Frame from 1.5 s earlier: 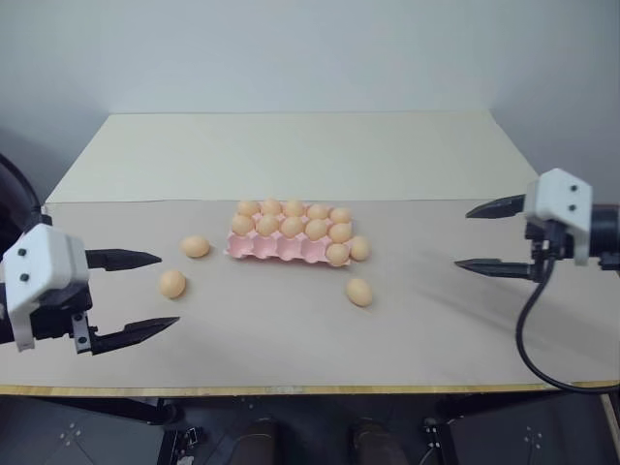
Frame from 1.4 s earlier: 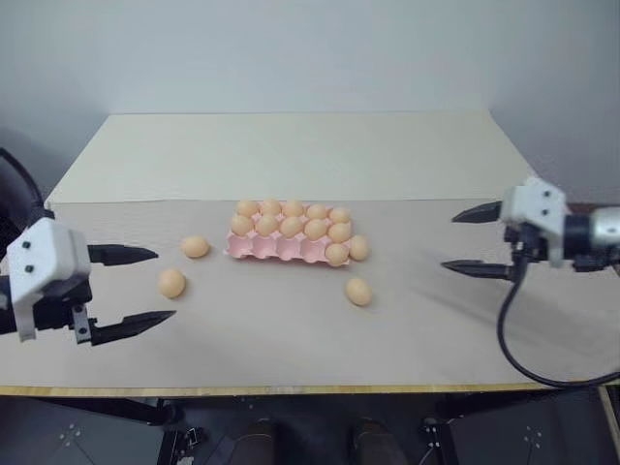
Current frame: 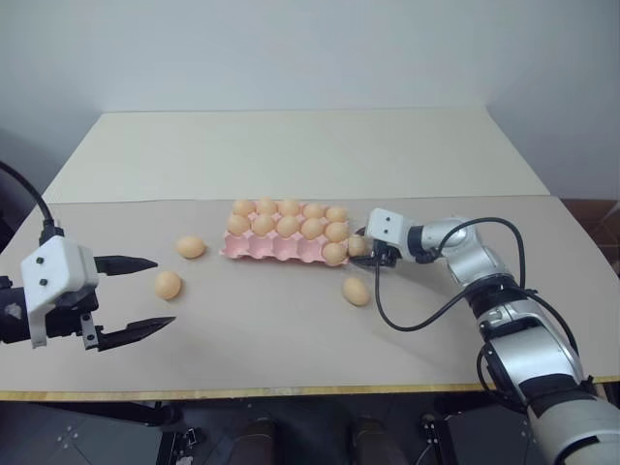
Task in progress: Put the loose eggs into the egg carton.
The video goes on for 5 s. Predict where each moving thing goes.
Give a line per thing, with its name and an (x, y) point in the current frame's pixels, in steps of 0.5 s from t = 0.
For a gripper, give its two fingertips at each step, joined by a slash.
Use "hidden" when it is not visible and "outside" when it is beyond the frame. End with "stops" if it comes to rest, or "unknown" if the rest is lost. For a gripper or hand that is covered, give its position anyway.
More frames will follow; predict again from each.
beige egg: (356, 246) (349, 223) (324, 224) (304, 247) (309, 249) (309, 249) (309, 249) (311, 249) (310, 249) (307, 250) hidden
beige egg: (356, 291) (351, 290) (350, 290) (354, 291) (357, 292) (357, 292) (358, 292) (359, 292) (344, 279) (286, 232) (278, 243)
left gripper: (158, 264)/(176, 318) (154, 275)/(170, 327) (149, 282)/(164, 334) (149, 280)/(164, 332) (155, 277)/(170, 328) (159, 282)/(172, 335) (171, 282)/(184, 335) (171, 288)/(185, 341) (164, 293)/(178, 346) (157, 296)/(173, 349) (156, 295)/(174, 347)
right gripper: (355, 232)/(349, 259) (348, 209)/(341, 237) (323, 198)/(316, 233) (310, 205)/(304, 247) (360, 214)/(351, 258) (423, 247)/(414, 293) (383, 260)/(374, 301) (359, 273)/(347, 307) (344, 266)/(335, 289) (289, 216)/(275, 243) (289, 213)/(271, 252)

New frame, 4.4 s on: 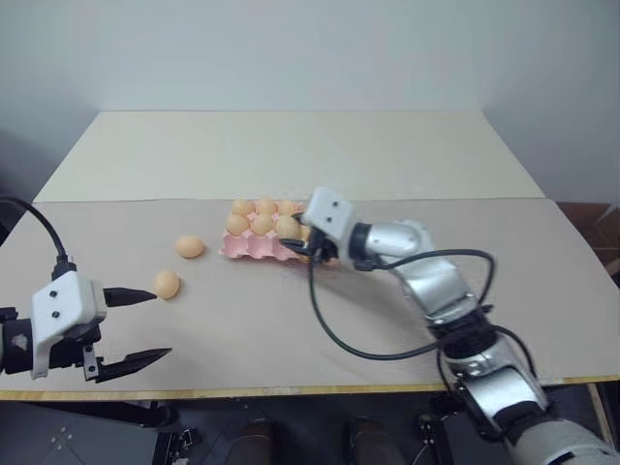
beige egg: (288, 230) (277, 243) (284, 244) (283, 245) (286, 244) stops
beige egg: (166, 285) (162, 286) (167, 283) (168, 284) (171, 283) (172, 282) (173, 282) (218, 235) (244, 234) (260, 239) (266, 242)
left gripper: (157, 296)/(172, 349) (157, 295)/(174, 348) (154, 291)/(173, 343) (124, 284)/(154, 326) (122, 266)/(164, 286) (150, 270)/(188, 283) (163, 271)/(190, 280) (211, 223)/(236, 237) (235, 216)/(259, 237) (247, 215)/(273, 243) (190, 247)/(218, 281)
right gripper: (292, 216)/(279, 240) (279, 214)/(261, 252) (330, 209)/(315, 253) (391, 247)/(391, 297) (389, 246)/(383, 294) (389, 240)/(380, 288) (391, 236)/(380, 283) (396, 234)/(382, 280) (405, 236)/(388, 282) (415, 236)/(395, 281) (419, 232)/(400, 279)

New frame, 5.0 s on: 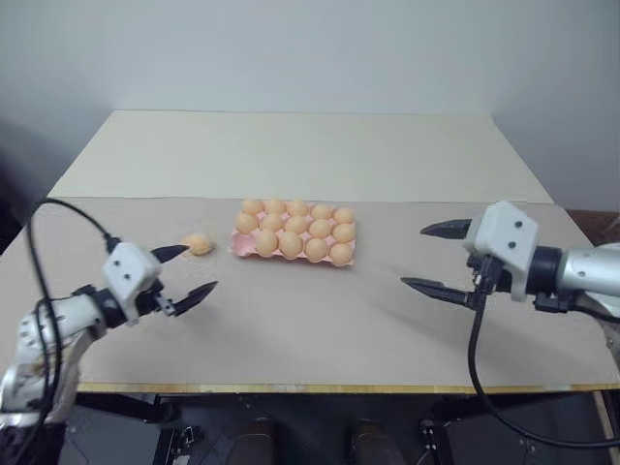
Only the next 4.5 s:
beige egg: (198, 244) (202, 243) (202, 243) (203, 237) (205, 230) (215, 216) (236, 216) (240, 227) (244, 238) (244, 243)
left gripper: (190, 247)/(218, 281) (143, 242)/(181, 276) (171, 215)/(204, 241) (191, 224)/(222, 244) (204, 216)/(228, 232) (219, 200)/(238, 217) (237, 201)/(253, 221) (210, 220)/(226, 248) (183, 238)/(200, 275) (157, 247)/(175, 289)
right gripper: (419, 232)/(400, 279) (412, 229)/(396, 276) (409, 232)/(393, 279) (420, 232)/(401, 279) (426, 229)/(404, 275) (429, 227)/(405, 271) (432, 226)/(407, 270) (438, 225)/(414, 271) (443, 225)/(421, 272) (450, 229)/(434, 277)

